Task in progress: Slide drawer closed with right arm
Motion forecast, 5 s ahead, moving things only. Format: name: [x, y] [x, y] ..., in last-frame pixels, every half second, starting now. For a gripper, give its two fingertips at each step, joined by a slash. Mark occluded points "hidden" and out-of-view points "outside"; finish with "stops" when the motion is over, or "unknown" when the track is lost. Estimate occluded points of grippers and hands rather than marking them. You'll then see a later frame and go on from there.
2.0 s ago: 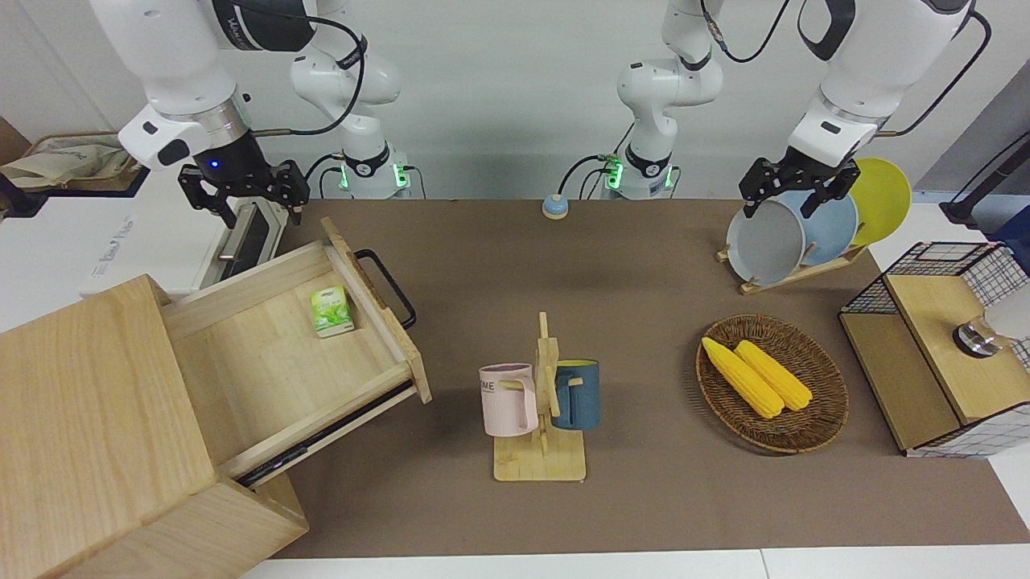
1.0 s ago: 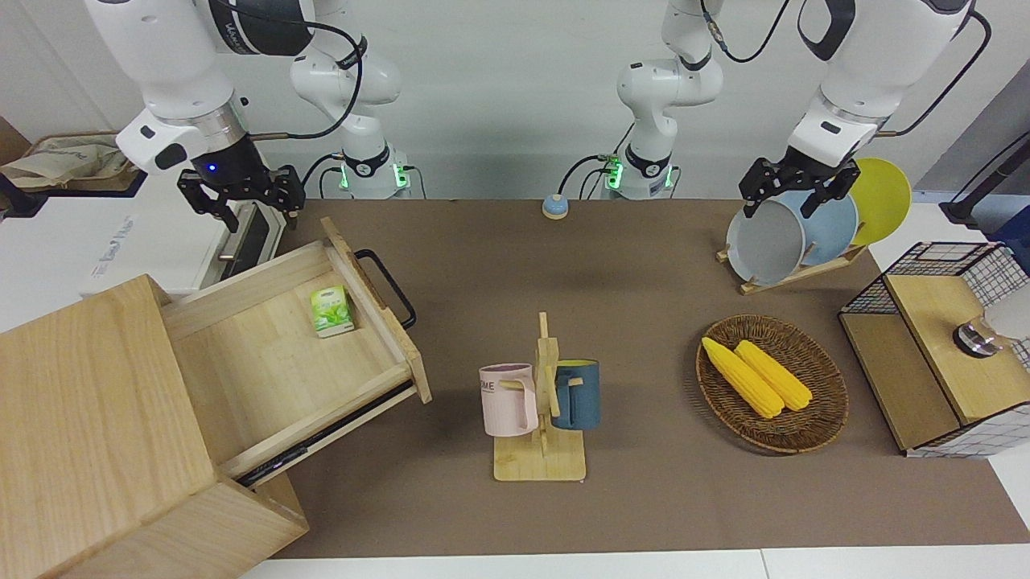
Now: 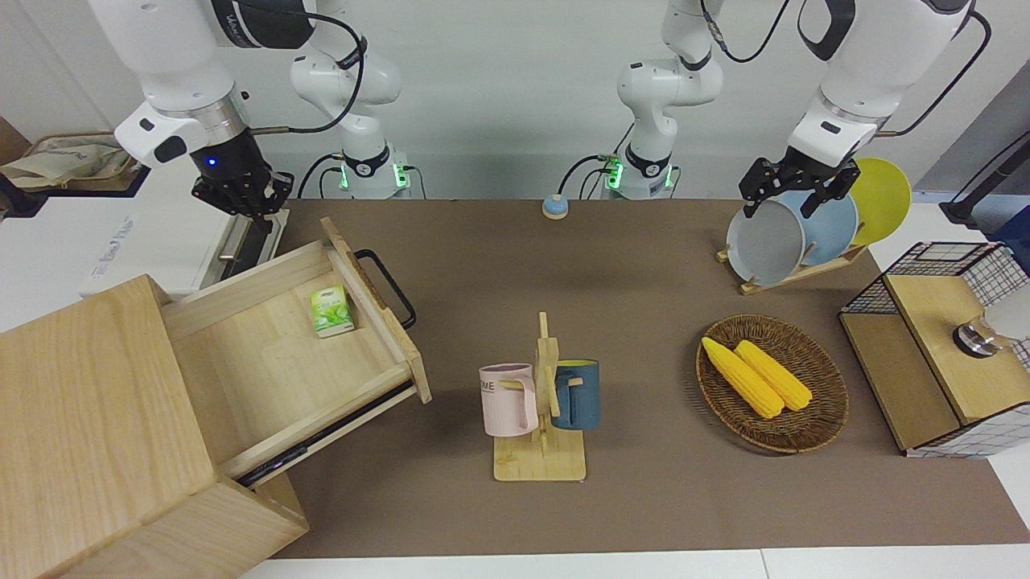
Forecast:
wooden drawer with black handle: [290, 352] [290, 352] [290, 352] [290, 352] [290, 352] [290, 352] [290, 352] [290, 352] [284, 355] [262, 366] [240, 377]
small green box: [332, 310] [332, 310] [332, 310] [332, 310] [332, 310] [332, 310] [332, 310] [332, 310] [325, 313] [303, 324] [280, 335]
robot's right gripper: [267, 228]/[268, 228] [288, 218]/[288, 218] [358, 200]/[359, 200] [404, 194]/[405, 194] [432, 215]/[432, 215] [446, 249]/[446, 249] [449, 280]/[450, 281] [434, 303]/[434, 303] [418, 316]/[418, 316] [402, 325]/[403, 325] [371, 336]/[371, 337]

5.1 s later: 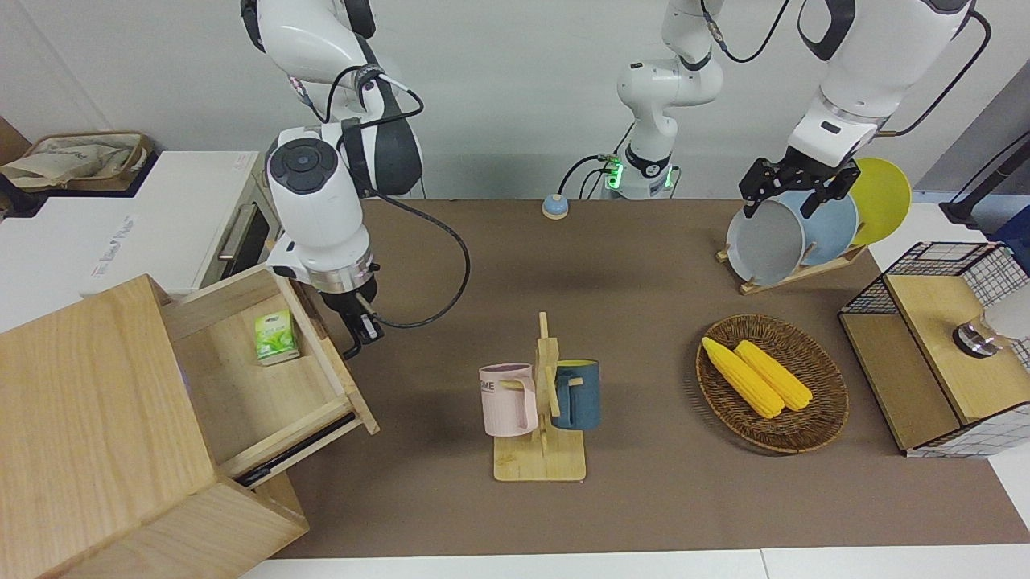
wooden drawer with black handle: [237, 378] [202, 395] [172, 410] [146, 423] [134, 429] stops
small green box: [277, 336] [239, 355] [208, 370] hidden hidden hidden hidden hidden hidden hidden hidden
robot's right gripper: [367, 338]/[367, 338] [332, 346]/[332, 347] [297, 350]/[297, 350] [260, 351]/[260, 351] [252, 351]/[252, 351] [267, 352]/[267, 352] [329, 324]/[330, 325] [336, 260]/[336, 260] [318, 219]/[318, 219] [293, 195]/[295, 195] [273, 192]/[306, 189]

